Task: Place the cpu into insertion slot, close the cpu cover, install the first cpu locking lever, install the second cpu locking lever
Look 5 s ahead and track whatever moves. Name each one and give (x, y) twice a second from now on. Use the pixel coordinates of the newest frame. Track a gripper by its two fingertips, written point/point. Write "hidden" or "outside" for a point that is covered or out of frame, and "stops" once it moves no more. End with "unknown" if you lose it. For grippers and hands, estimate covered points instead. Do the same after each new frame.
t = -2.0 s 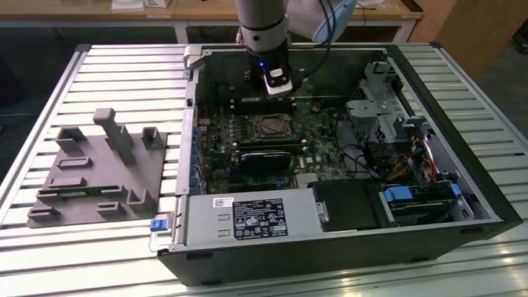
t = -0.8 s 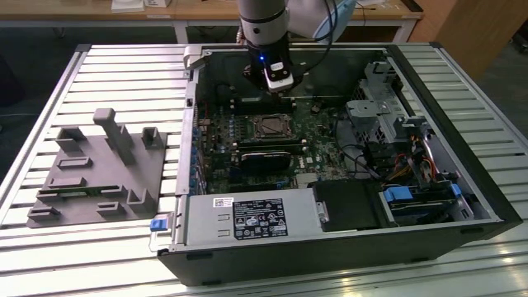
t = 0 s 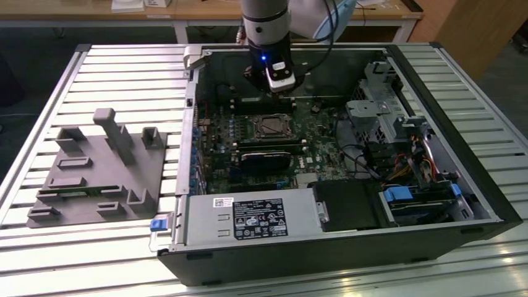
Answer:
gripper: (278, 107)/(278, 107) (279, 110)/(279, 110) (279, 112)/(279, 112) (279, 116)/(279, 116) stops

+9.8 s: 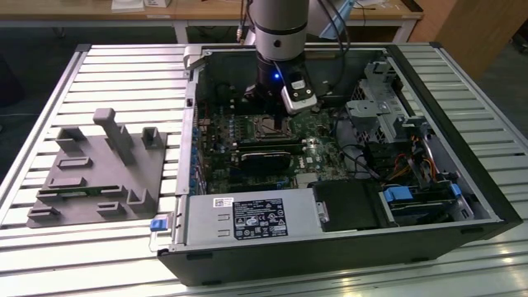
gripper: (280, 131)/(280, 131) (278, 132)/(278, 132) (277, 133)/(277, 133) (275, 134)/(275, 134) (275, 134)/(275, 134) (274, 134)/(274, 134) (274, 136)/(273, 136) (271, 136)/(271, 136) (269, 137)/(269, 137) (267, 139)/(267, 139) (264, 139)/(264, 139)

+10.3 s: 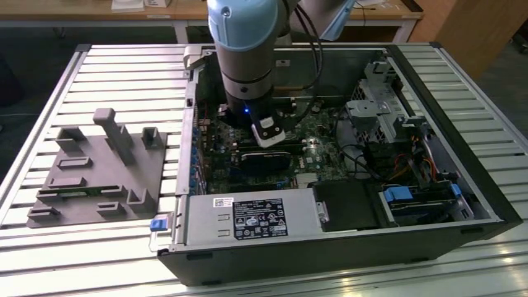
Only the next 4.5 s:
gripper: (255, 139)/(255, 139) (259, 140)/(259, 140) (264, 141)/(264, 141) (267, 140)/(267, 140) (269, 138)/(268, 138) (271, 135)/(271, 135) (273, 131)/(272, 131) (275, 129)/(275, 129) stops

